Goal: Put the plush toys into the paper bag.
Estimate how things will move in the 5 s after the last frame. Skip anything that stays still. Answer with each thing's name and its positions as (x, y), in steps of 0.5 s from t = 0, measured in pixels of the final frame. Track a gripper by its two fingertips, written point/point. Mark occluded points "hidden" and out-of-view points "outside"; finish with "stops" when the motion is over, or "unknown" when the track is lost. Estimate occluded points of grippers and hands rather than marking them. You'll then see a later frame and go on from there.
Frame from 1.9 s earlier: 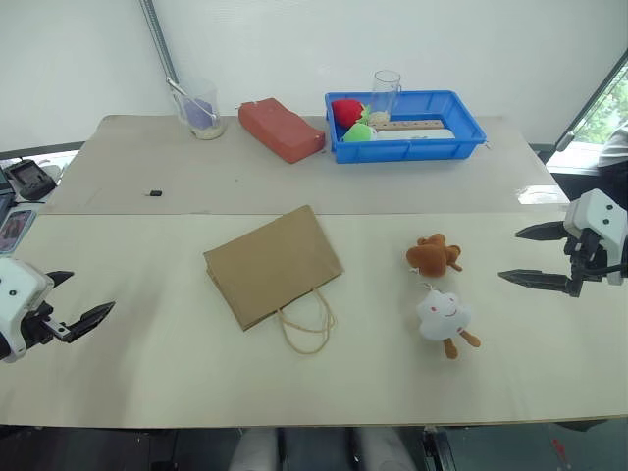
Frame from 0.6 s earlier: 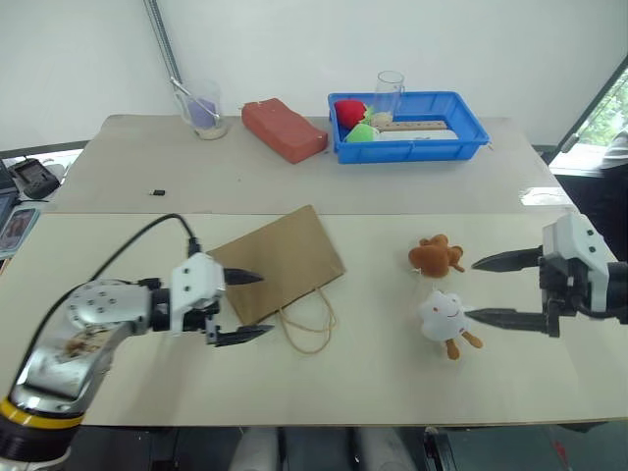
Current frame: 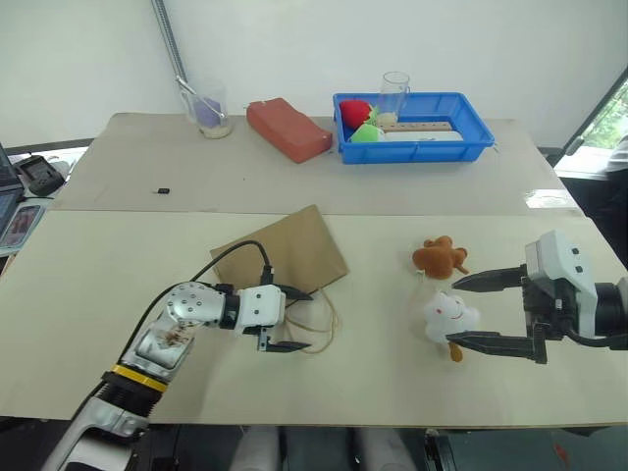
brown paper bag: (276, 269) (283, 267) (289, 249) (288, 249) (289, 249) (281, 237) (277, 227) (283, 233) (289, 239) (294, 243) (295, 243)
white cloud plush toy: (446, 319) (446, 319) (446, 319) (446, 319) (446, 319) (446, 319) (446, 319) (446, 319) (446, 319) (446, 319) (417, 304)
left gripper: (314, 298)/(312, 345) (326, 310)/(328, 316) (325, 246)/(324, 251) (329, 239)/(328, 244) (332, 232)/(331, 236) (313, 164)/(312, 169) (319, 132)/(318, 139) (319, 180)/(317, 186) (327, 212)/(325, 217) (335, 224)/(334, 229) (336, 226)/(335, 231)
right gripper: (451, 286)/(446, 337) (446, 285)/(439, 337) (380, 276)/(365, 322) (334, 264)/(323, 291) (295, 256)/(286, 268) (293, 257)/(282, 269) (290, 257)/(278, 269) (297, 260)/(287, 268) (354, 274)/(343, 291) (429, 300)/(417, 339) (415, 293)/(405, 325)

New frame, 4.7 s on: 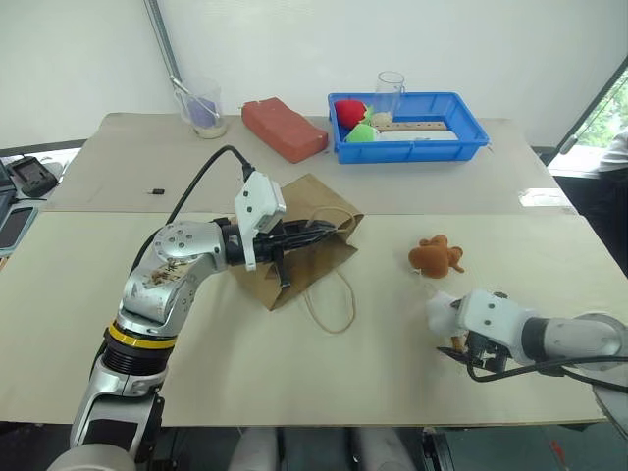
white cloud plush toy: (450, 318) (395, 294) (341, 271) (304, 261) (294, 263) (297, 264) (297, 264) (296, 262) (299, 264) (302, 266) (303, 267)
brown plush toy: (435, 256) (435, 256) (435, 256) (435, 256) (435, 256) (435, 256) (434, 256) (425, 257) (390, 254) (355, 252) (332, 248)
left gripper: (337, 227)/(336, 232) (335, 226)/(334, 231) (336, 224)/(335, 230) (339, 219)/(338, 225) (342, 218)/(341, 223) (348, 220)/(346, 225) (346, 218)/(345, 223) (343, 214)/(342, 219) (347, 215)/(345, 221) (350, 216)/(348, 222) (352, 216)/(350, 220)
right gripper: (449, 305)/(436, 347) (392, 286)/(384, 311) (336, 266)/(333, 277) (307, 250)/(297, 266) (342, 245)/(324, 275) (416, 245)/(395, 282) (437, 250)/(420, 272) (427, 254)/(415, 270) (390, 248)/(375, 264) (352, 243)/(334, 258) (348, 244)/(323, 271)

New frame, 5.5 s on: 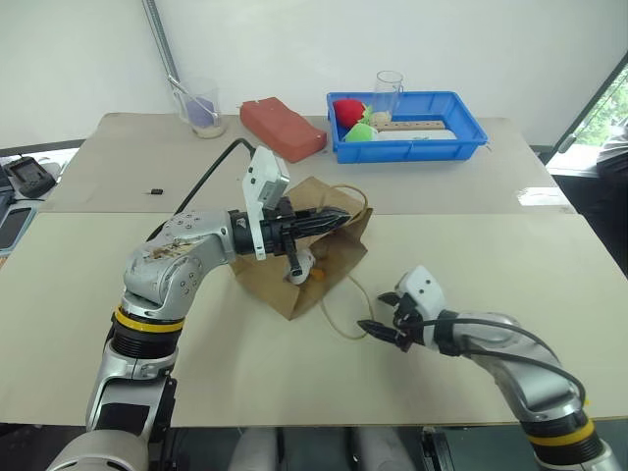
brown paper bag: (301, 248) (300, 245) (326, 227) (324, 230) (322, 230) (320, 229) (326, 230) (331, 230) (331, 231) (338, 235) (354, 250)
white cloud plush toy: (302, 267) (300, 263) (321, 238) hidden hidden hidden hidden hidden hidden hidden hidden
brown plush toy: (330, 247) (329, 243) (339, 215) hidden hidden hidden hidden hidden hidden hidden hidden
left gripper: (350, 214)/(349, 219) (345, 212)/(343, 217) (339, 156)/(339, 162) (339, 158)/(342, 165) (289, 135)/(317, 169) (265, 172)/(289, 202) (267, 216)/(286, 245) (278, 222)/(299, 255) (291, 222)/(315, 247) (308, 230)/(314, 238) (321, 241)/(321, 244)
right gripper: (377, 297)/(356, 323) (363, 307)/(360, 311) (401, 183)/(398, 186) (391, 175)/(389, 179) (438, 165)/(406, 177) (425, 186)/(398, 217) (402, 208)/(385, 249) (399, 230)/(385, 272) (398, 233)/(383, 277) (401, 240)/(387, 286) (432, 249)/(413, 298)

